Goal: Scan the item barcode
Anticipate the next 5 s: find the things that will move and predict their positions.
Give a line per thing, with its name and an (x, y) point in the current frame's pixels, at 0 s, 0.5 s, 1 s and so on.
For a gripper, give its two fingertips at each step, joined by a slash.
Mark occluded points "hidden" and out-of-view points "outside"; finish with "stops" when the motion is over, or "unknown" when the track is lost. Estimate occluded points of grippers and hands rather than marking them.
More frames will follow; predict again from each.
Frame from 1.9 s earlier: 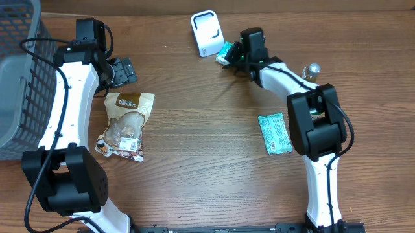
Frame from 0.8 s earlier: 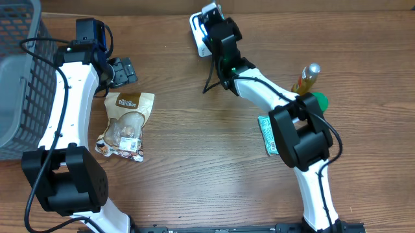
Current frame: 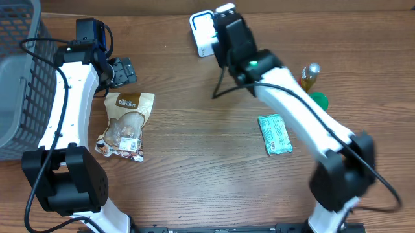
beige and brown snack pouch: (126, 126) (126, 126) (126, 126) (126, 126) (126, 126) (126, 126) (126, 126) (126, 126) (126, 126) (139, 124) (163, 122)
robot's left gripper: (99, 89)/(130, 78) (99, 89)/(129, 78) (99, 89)/(130, 78) (99, 89)/(129, 78) (99, 89)/(130, 78) (99, 88)/(129, 76) (118, 89)/(119, 89) (107, 102)/(119, 99) (106, 123)/(118, 119) (124, 120)/(128, 119) (153, 115)/(157, 115)
robot's right gripper: (231, 41)/(231, 41) (250, 114)/(251, 114) (242, 110)/(256, 108) (192, 100)/(218, 102) (183, 99)/(209, 101) (183, 100)/(210, 102) (184, 101)/(211, 103) (187, 102)/(214, 105) (189, 103)/(216, 105) (187, 98)/(214, 100) (209, 100)/(237, 105)

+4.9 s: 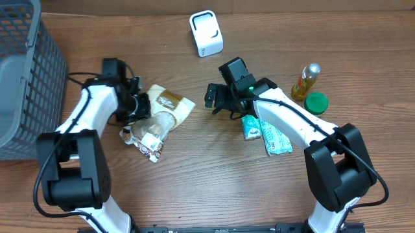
beige and brown snack pouch: (158, 121) (184, 127) (184, 129) (184, 129) (184, 129) (184, 130) (184, 130) (177, 133) (167, 144) stops
robot's left gripper: (147, 115)/(151, 115) (176, 114)/(176, 114) (167, 106)/(173, 105) (153, 117)/(162, 116) (148, 128)/(160, 127) (150, 126)/(160, 126) (149, 126)/(160, 125) (149, 125)/(161, 125) (152, 126)/(162, 125) (145, 118)/(150, 117) (137, 154)/(137, 154)
robot's right gripper: (208, 100)/(236, 104) (209, 102)/(237, 106) (209, 102)/(237, 107) (208, 102)/(236, 107) (208, 102)/(236, 107) (202, 108)/(229, 110) (189, 119)/(213, 121) (178, 122)/(197, 124) (177, 125)/(194, 128) (177, 125)/(195, 128) (178, 126)/(197, 129)

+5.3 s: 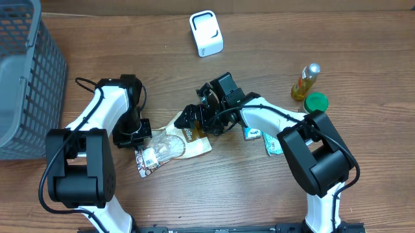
beige and brown snack pouch: (172, 144) (176, 143) (179, 141) (179, 140) (177, 140) (184, 129) (190, 105) (199, 74) hidden (201, 3) (205, 6)
robot's left gripper: (138, 150)/(139, 149) (144, 140)/(146, 139) (155, 136)/(157, 136) (155, 133)/(158, 133) (157, 131)/(158, 131) (158, 109)/(158, 109) (104, 81)/(131, 69) (97, 82)/(127, 69) stops
robot's right gripper: (179, 127)/(199, 130) (183, 129)/(201, 133) (182, 130)/(194, 133) (184, 132)/(188, 133) (185, 132)/(186, 132) (192, 126)/(192, 126) (191, 93)/(191, 93) (201, 67)/(201, 67) (207, 31)/(207, 31) (212, 16)/(212, 16) (212, 21)/(212, 21)

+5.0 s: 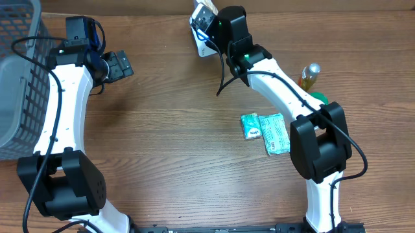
beige and brown snack pouch: (205, 6) (203, 13) (200, 20) (198, 27) (203, 99) (206, 111) (209, 121) (211, 124) stops
robot's right gripper: (212, 21)/(212, 21) (207, 34)/(207, 34) (204, 40)/(204, 40) (202, 43)/(202, 43) (205, 106)/(207, 105) (207, 121)/(230, 110) (217, 115)/(242, 102) (218, 115)/(244, 101) (218, 115)/(244, 101) (221, 106)/(249, 90) (237, 104)/(269, 82)

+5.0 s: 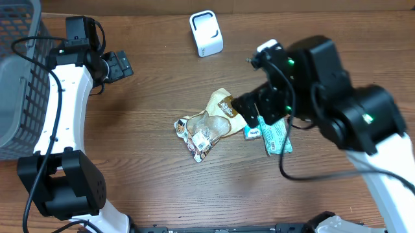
robot's right gripper: (237, 104)/(269, 82) (277, 123)/(317, 95) (303, 166)/(345, 141) (298, 165)/(340, 142) (305, 154)/(355, 130) (279, 141)/(317, 122) (273, 142)/(305, 128) stops

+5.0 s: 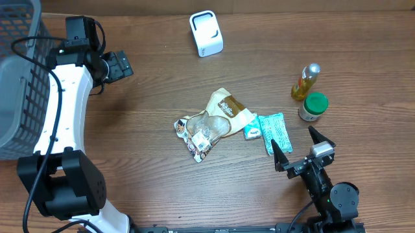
robot's left gripper: (96, 82)/(126, 69) (96, 82)/(126, 69) (59, 66)/(99, 49) (78, 110)/(115, 95) (95, 82)/(128, 73) (110, 117)/(140, 111) (121, 150)/(148, 143) (115, 145)/(146, 143) (106, 136)/(141, 136) stops

